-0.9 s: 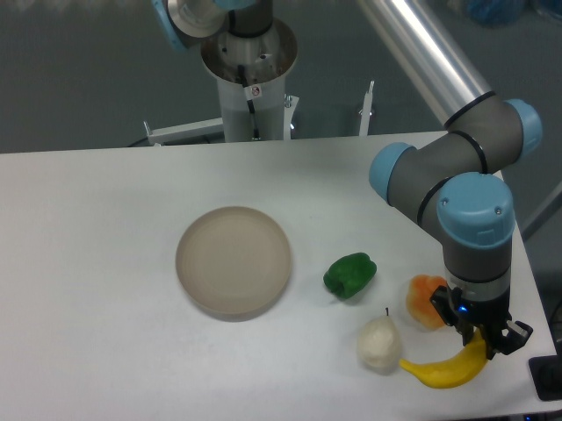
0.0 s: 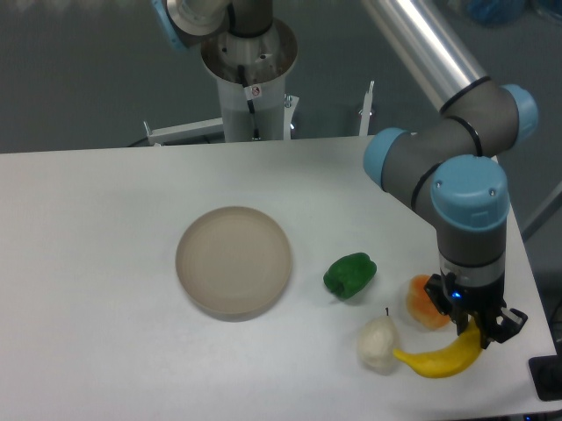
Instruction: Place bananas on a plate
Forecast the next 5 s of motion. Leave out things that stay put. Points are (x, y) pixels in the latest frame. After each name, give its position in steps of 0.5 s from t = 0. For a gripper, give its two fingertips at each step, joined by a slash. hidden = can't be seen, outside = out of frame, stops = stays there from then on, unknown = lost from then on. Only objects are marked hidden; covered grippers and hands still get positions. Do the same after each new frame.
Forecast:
yellow banana: (453, 346) (435, 320) (397, 271) (329, 266) (271, 277) (252, 268) (242, 264) (240, 265) stops
gripper: (488, 346)/(466, 335) (468, 322)/(447, 311) (427, 265)/(407, 257) (355, 254)/(335, 248) (289, 269)/(271, 264) (272, 262)/(256, 257) (262, 257)/(246, 251) (257, 260)/(241, 255) (257, 261)/(240, 254) (268, 265)/(234, 253) (298, 274)/(252, 260)

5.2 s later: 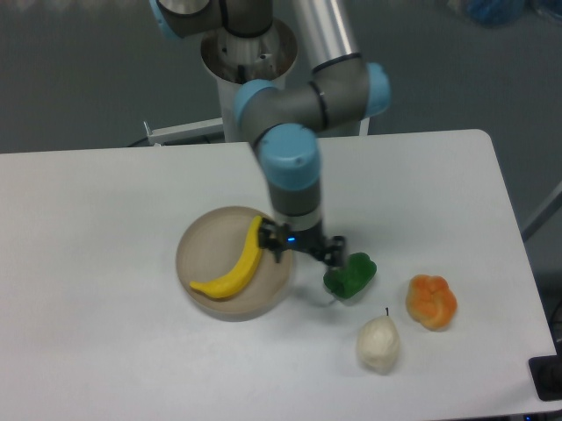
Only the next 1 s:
gripper: (331, 270)/(283, 259) (405, 265)/(355, 250) (458, 257)/(406, 238)

